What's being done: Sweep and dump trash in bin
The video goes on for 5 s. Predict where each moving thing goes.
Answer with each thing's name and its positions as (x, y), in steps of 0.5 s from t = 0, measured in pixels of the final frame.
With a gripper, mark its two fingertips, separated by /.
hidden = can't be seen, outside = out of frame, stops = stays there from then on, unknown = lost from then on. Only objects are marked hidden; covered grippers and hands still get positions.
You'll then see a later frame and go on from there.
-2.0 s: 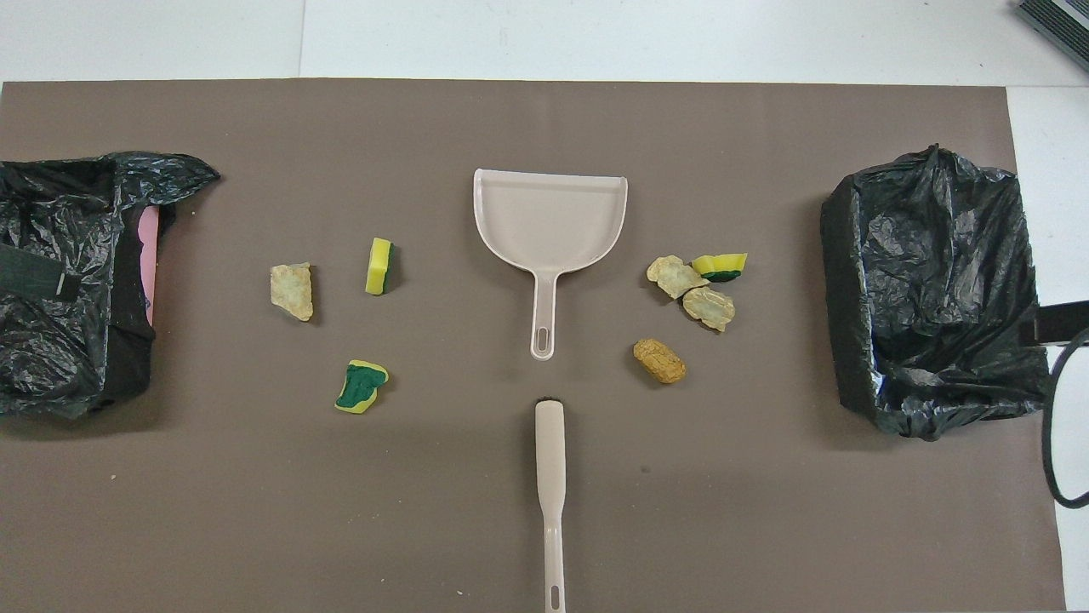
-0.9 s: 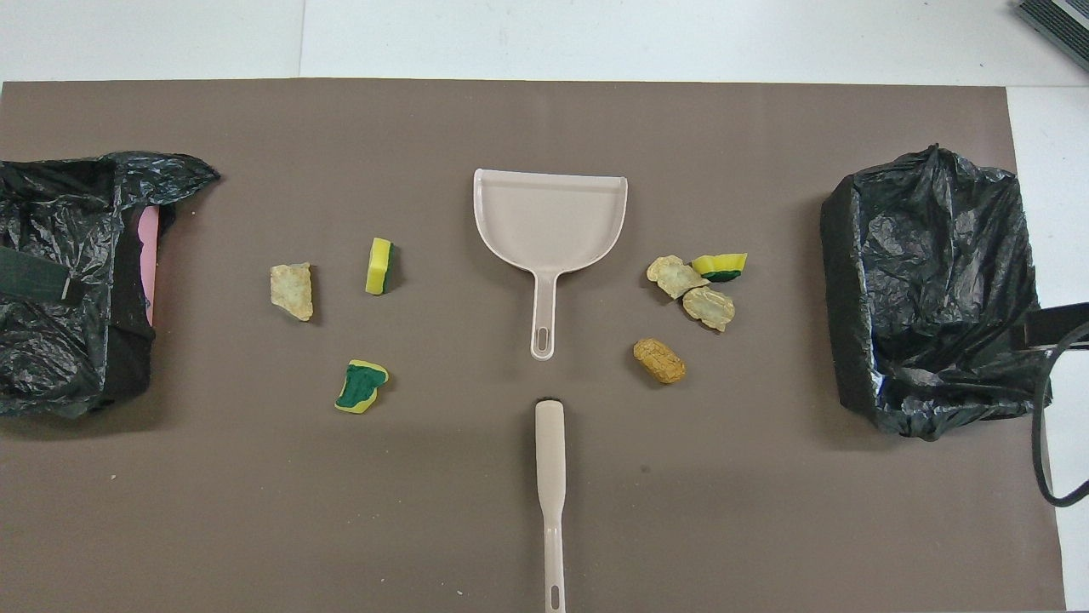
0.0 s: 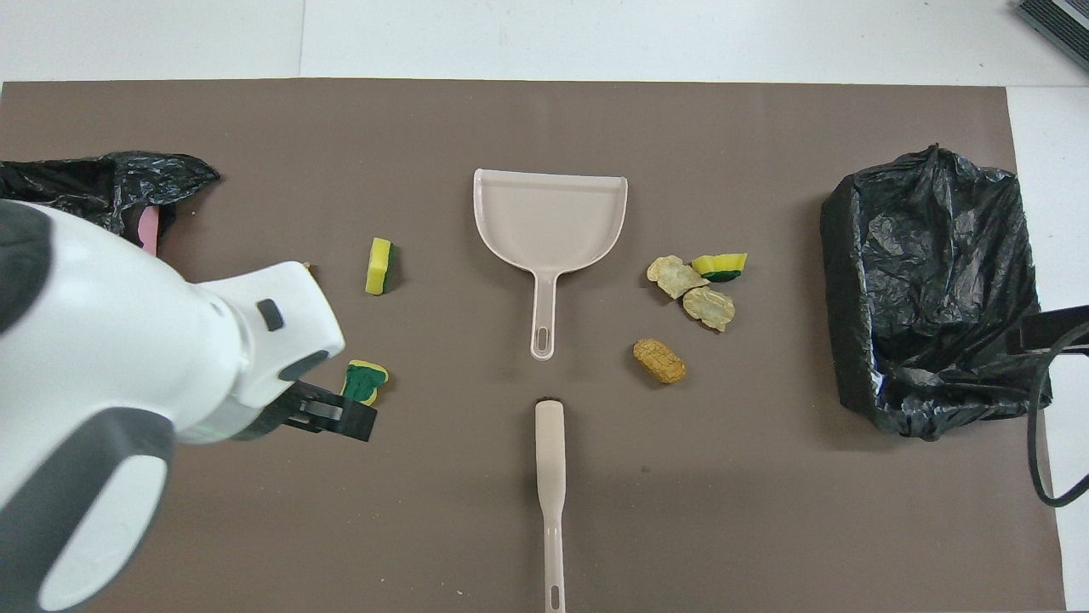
beige hand brush: (551, 497) (551, 497) (551, 497) (551, 497) (551, 497) (551, 503) (502, 489) (382, 414) (259, 348) (229, 315) (233, 309)
robot's left gripper: (349, 419)/(260, 396) (487, 476)/(406, 459) (579, 529)/(508, 520) (584, 544)/(518, 536) (586, 559)/(523, 552) (562, 560)/(541, 559) (524, 553)/(504, 554) (413, 460)/(394, 465) (274, 399)/(254, 404) (241, 364)/(222, 367) (218, 361)/(200, 357)
robot's right gripper: outside/(1019, 340) outside/(1018, 349) outside/(1015, 354) (1086, 365)/(987, 360) (985, 347)/(891, 348) (897, 289)/(816, 290) (896, 289)/(816, 290) (841, 283)/(766, 280) (668, 295)/(598, 283) (586, 327)/(522, 323) (574, 310)/(520, 308)

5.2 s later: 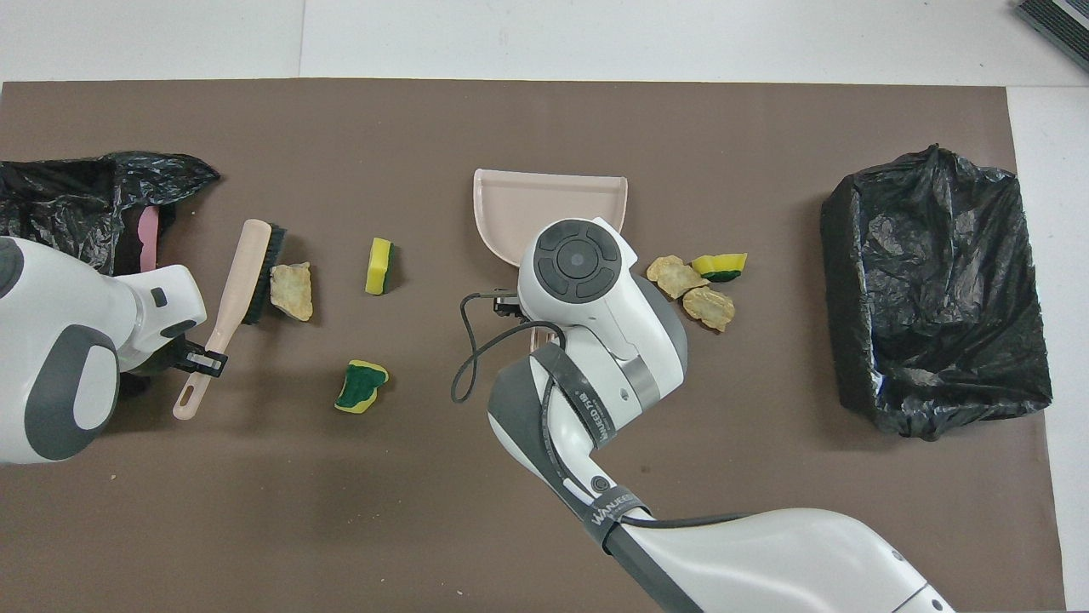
beige dustpan: (550, 232) (540, 229) (523, 244) (529, 315) (539, 352) (533, 366) stops
beige hand brush: (235, 310) (265, 348) (290, 356) (276, 290) (298, 253) (351, 302) (420, 369) (413, 370) (347, 419) (317, 450) (386, 459)
pale flat food scrap: (293, 289) (340, 321) (382, 344) (383, 344) (383, 344) (390, 358) (418, 414) (422, 417) (422, 417) (424, 418) (446, 424)
yellow sponge piece: (379, 266) (379, 266) (379, 266) (379, 266) (381, 269) (402, 295) (474, 359) (512, 373) stops
green-topped yellow sponge piece: (361, 387) (361, 387) (361, 388) (361, 388) (361, 388) (361, 391) (361, 404) (361, 404) (361, 404) (365, 403) (407, 402)
robot's left gripper: (214, 364)/(197, 359) (231, 403)/(217, 394) (257, 412)/(242, 403) (237, 341)/(222, 331) (263, 296)/(250, 287) (306, 348)/(294, 337) (406, 430)/(392, 421) (421, 424)/(402, 424) (359, 473)/(339, 479) (337, 494)/(319, 503) (417, 507)/(399, 515)
robot's right gripper: (571, 308)/(523, 307) (559, 312)/(537, 312) (583, 297)/(565, 309) (635, 335)/(629, 356) (632, 348)/(631, 370) stops

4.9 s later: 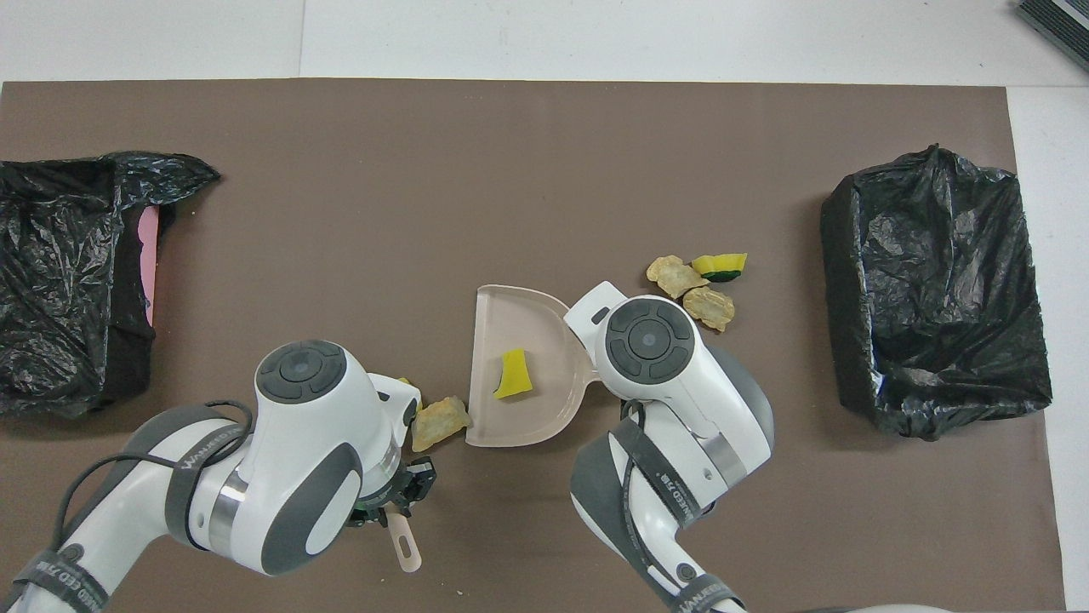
beige dustpan: (534, 366) (535, 366) (538, 366) (550, 358) (634, 314) (842, 297) (1020, 303) (1069, 331) (1069, 294) (1045, 246) (900, 217)
beige hand brush: (374, 463) (450, 430) (475, 400) (438, 441) (469, 497) (516, 540) stops
pale flat food scrap: (439, 422) (492, 424) (524, 402) (529, 398) (608, 357) (806, 346) (977, 354) (981, 380) (909, 380) stops
yellow sponge piece: (512, 373) (517, 365) (530, 339) (540, 332) (624, 286) (825, 263) (997, 272) (986, 302) (946, 332) (948, 341) (955, 354)
green-topped yellow sponge piece: (395, 402) (480, 394) (517, 364) (526, 358) (607, 313) (806, 295) (976, 304) (968, 333) (902, 352) stops
robot's left gripper: (404, 507)/(385, 515) (491, 481)/(474, 488) (508, 445)/(491, 451) (453, 494)/(433, 498) (484, 556)/(464, 559) (532, 611)/(512, 611) (534, 610)/(516, 611) (536, 608)/(511, 611) (540, 534)/(472, 540) (446, 373)/(366, 376) (269, 278)/(176, 275)
robot's right gripper: (632, 357)/(631, 378) (632, 357)/(631, 378) (634, 356)/(633, 377) (641, 353)/(639, 374) (740, 310)/(737, 333) (1000, 307)/(996, 334) outside outside outside outside (998, 273)/(975, 292)

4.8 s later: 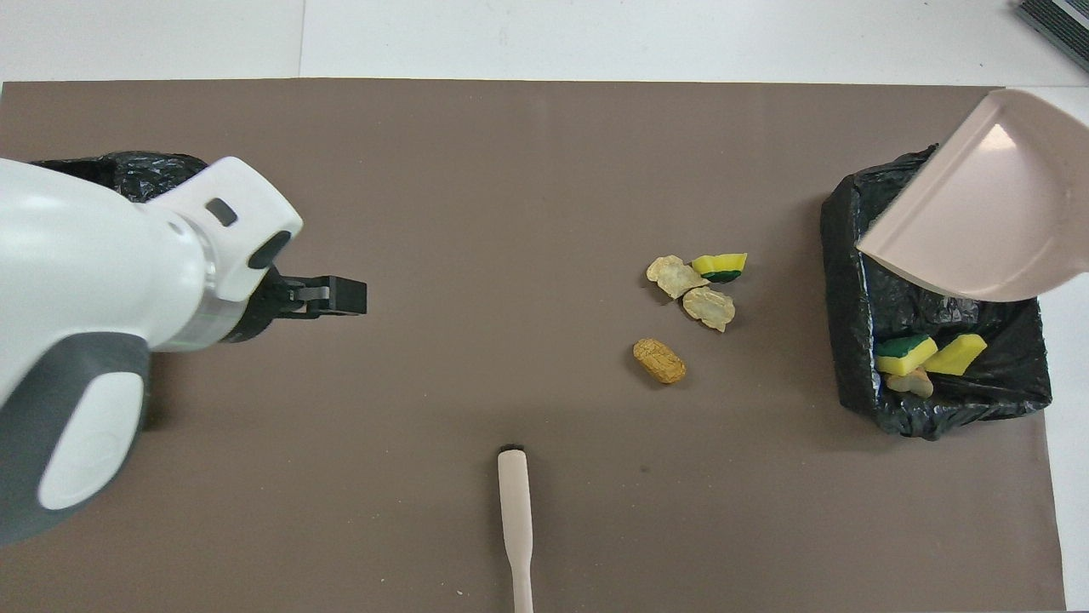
beige dustpan: (999, 211) (761, 225) (562, 243) (518, 258) stops
beige hand brush: (516, 545) (516, 545) (516, 545) (516, 545) (516, 545) (516, 545) (516, 545) (516, 545) (521, 544) (602, 519) (736, 431)
robot's left gripper: (350, 301)/(263, 305) (162, 277)/(65, 269) (92, 282)/outside (88, 287)/outside (88, 294)/outside (87, 292)/outside (90, 293)/outside (138, 293)/(38, 274) (313, 304)/(227, 282) (403, 318)/(327, 295) (503, 314)/(436, 297)
robot's right gripper: outside (779, 293)/(756, 303) (559, 342)/(537, 341) (511, 346)/(489, 343) (586, 340)/(521, 330) (572, 480)/(495, 483) (560, 599)/(490, 606) outside outside (602, 606)/(581, 608) (789, 512)/(766, 516)

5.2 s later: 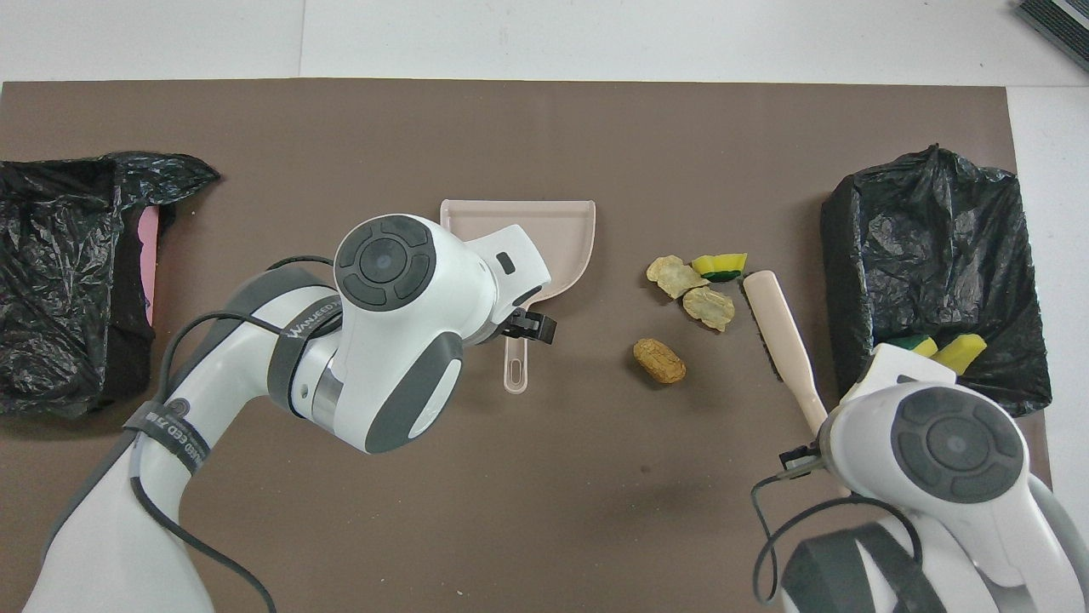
beige dustpan: (517, 261) (517, 261) (517, 261) (511, 256) (493, 263) (483, 300) (497, 335) (495, 351) (494, 358) (496, 365) (493, 370)
beige hand brush: (798, 375) (795, 306) (760, 313) (736, 341) (773, 350) (739, 370) (654, 357) (598, 375) (622, 402) (675, 432) (614, 427)
pale ridged food scrap: (674, 276) (674, 276) (666, 279) (635, 286) (635, 286) (620, 283) (580, 276) (538, 281) (531, 291) (541, 300) (543, 306)
pale ridged food scrap: (708, 308) (708, 308) (705, 313) (665, 334) (664, 334) (647, 335) (602, 338) (536, 345) (516, 353) (520, 358) (505, 355)
yellow sponge piece: (720, 266) (720, 266) (707, 276) (662, 303) (662, 303) (645, 302) (597, 297) (540, 306) (533, 326) (552, 346) (548, 350)
brown nugget: (659, 359) (659, 359) (659, 359) (653, 364) (653, 364) (646, 367) (625, 376) (611, 386) (614, 388) (614, 388) (570, 398)
robot's left gripper: (533, 328)/(468, 311) (531, 332)/(475, 323) (528, 332)/(482, 325) (511, 322)/(491, 317) (449, 318)/(432, 306) (406, 340)/(396, 321) (416, 375)/(410, 355) (418, 390)/(411, 370) (416, 392)/(410, 372) stops
robot's right gripper: (840, 437)/(819, 444) (837, 348)/(820, 356) (798, 359)/(782, 366) (750, 394)/(732, 399) (820, 412)/(800, 415) (773, 430)/(754, 434) (683, 402)/(667, 406) (595, 443)/(578, 444) (713, 474)/(694, 476) (721, 499)/(702, 500) (642, 495)/(625, 497)

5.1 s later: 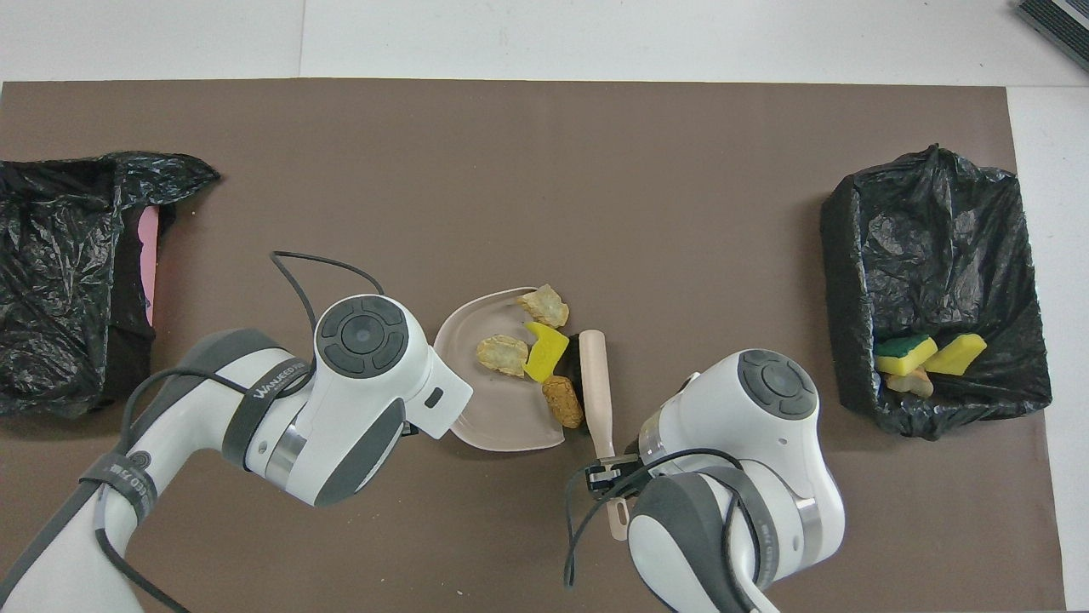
beige dustpan: (492, 371) (492, 371) (492, 371) (492, 371) (489, 370) (432, 349) (344, 318) (166, 305) (37, 278) hidden hidden
beige hand brush: (601, 426) (570, 419) (638, 355) (601, 338) (586, 367) (602, 405) (596, 467) (577, 497) stops
pale ridged food scrap: (543, 306) (541, 306) (543, 308) (541, 307) (524, 332) (469, 316) (386, 286) (200, 276) (40, 263) (12, 280) (83, 283)
pale ridged food scrap: (502, 354) (472, 351) (475, 346) (475, 346) (470, 346) (414, 324) (328, 289) (144, 286) (0, 272) hidden (37, 286)
yellow sponge piece: (546, 351) (503, 363) (515, 354) (514, 354) (500, 369) (442, 351) (356, 323) (175, 321) (34, 305) hidden (29, 327)
brown nugget: (561, 400) (508, 420) (509, 422) (509, 422) (509, 419) (451, 402) (363, 375) (197, 371) (66, 349) hidden (19, 371)
robot's left gripper: (408, 396)/(405, 375) (408, 396)/(406, 375) (408, 396)/(405, 375) (408, 396)/(405, 375) (407, 398)/(403, 377) (400, 390)/(396, 369) (256, 340)/(254, 317) (38, 352)/(33, 328) outside outside outside
robot's right gripper: (621, 491)/(604, 493) (595, 488)/(577, 491) (682, 416)/(664, 425) (636, 387)/(619, 394) (616, 429)/(598, 433) (640, 449)/(620, 448) (613, 537)/(593, 537) (589, 572)/(570, 572) (595, 573)/(576, 573) (604, 567)/(558, 568) (623, 489)/(554, 483)

